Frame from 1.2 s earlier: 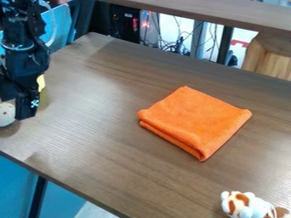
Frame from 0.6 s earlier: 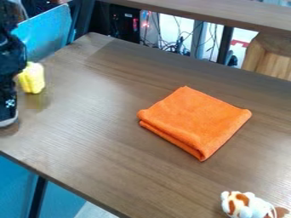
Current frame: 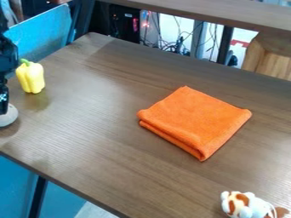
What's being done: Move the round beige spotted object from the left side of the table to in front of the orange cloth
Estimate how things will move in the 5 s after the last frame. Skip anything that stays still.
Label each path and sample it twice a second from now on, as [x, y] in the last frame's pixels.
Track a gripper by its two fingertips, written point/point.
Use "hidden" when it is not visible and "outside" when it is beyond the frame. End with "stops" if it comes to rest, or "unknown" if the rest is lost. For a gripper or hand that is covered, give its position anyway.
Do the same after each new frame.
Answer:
round beige spotted object: [3, 115] [3, 114] [4, 108] [5, 103] [5, 97] [82, 120] [133, 143] [147, 164] [144, 172] [153, 182] [156, 181]
black robot gripper: [0, 114]/[0, 100] [0, 119]/[0, 104] [1, 118]/[0, 103] [2, 118]/[0, 102] [4, 117]/[0, 101] [74, 140]/[68, 122] [123, 162]/[115, 143] [138, 184]/[130, 163] [124, 178]/[112, 159] [107, 140]/[92, 127] [93, 135]/[78, 119]

